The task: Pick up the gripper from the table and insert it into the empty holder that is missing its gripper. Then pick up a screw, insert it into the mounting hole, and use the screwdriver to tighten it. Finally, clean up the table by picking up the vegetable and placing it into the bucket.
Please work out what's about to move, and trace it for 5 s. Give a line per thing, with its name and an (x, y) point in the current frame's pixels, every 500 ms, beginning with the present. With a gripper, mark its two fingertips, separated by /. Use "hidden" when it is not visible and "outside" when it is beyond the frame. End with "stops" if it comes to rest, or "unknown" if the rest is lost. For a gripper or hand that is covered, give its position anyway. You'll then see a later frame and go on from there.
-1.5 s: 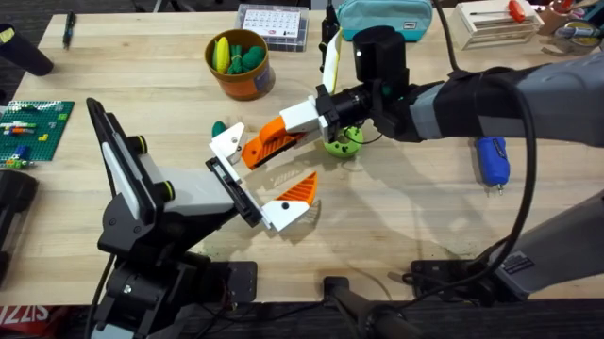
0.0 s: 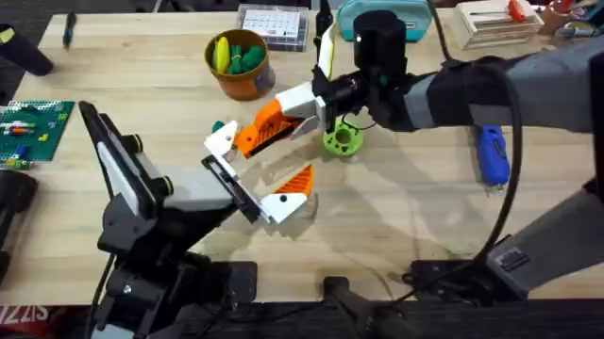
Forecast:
orange gripper finger: (259, 137) (252, 136) (246, 135) (240, 134) (244, 134) stops
left gripper: (274, 121)/(311, 164) (270, 118)/(309, 159) (266, 115)/(306, 155) (261, 112)/(303, 151) (267, 116)/(307, 157) (274, 120)/(311, 163) (278, 124)/(314, 168) (278, 124)/(314, 168) (278, 124)/(315, 168) (278, 124)/(315, 167) (274, 121)/(312, 163)
right gripper: (254, 127)/(261, 139) (245, 126)/(253, 138) (237, 125)/(245, 137) (228, 124)/(237, 137) (232, 119)/(246, 138) (236, 113)/(254, 139) (241, 112)/(262, 142) (246, 126)/(263, 146) (251, 131)/(261, 143) (252, 132)/(260, 144) (246, 131)/(254, 143)

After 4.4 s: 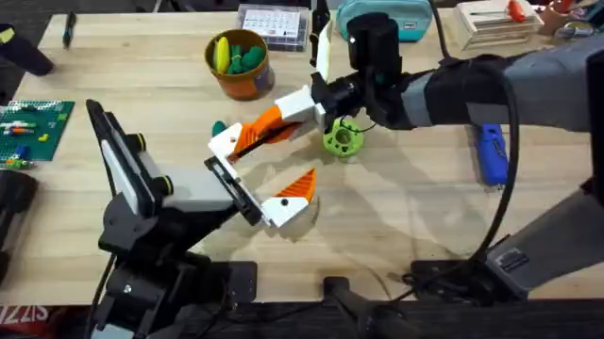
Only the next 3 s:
right gripper: (253, 132)/(261, 144) (246, 131)/(255, 143) (244, 130)/(252, 142) (240, 128)/(249, 142) (240, 130)/(249, 143) (242, 132)/(251, 145) (244, 135)/(253, 147)

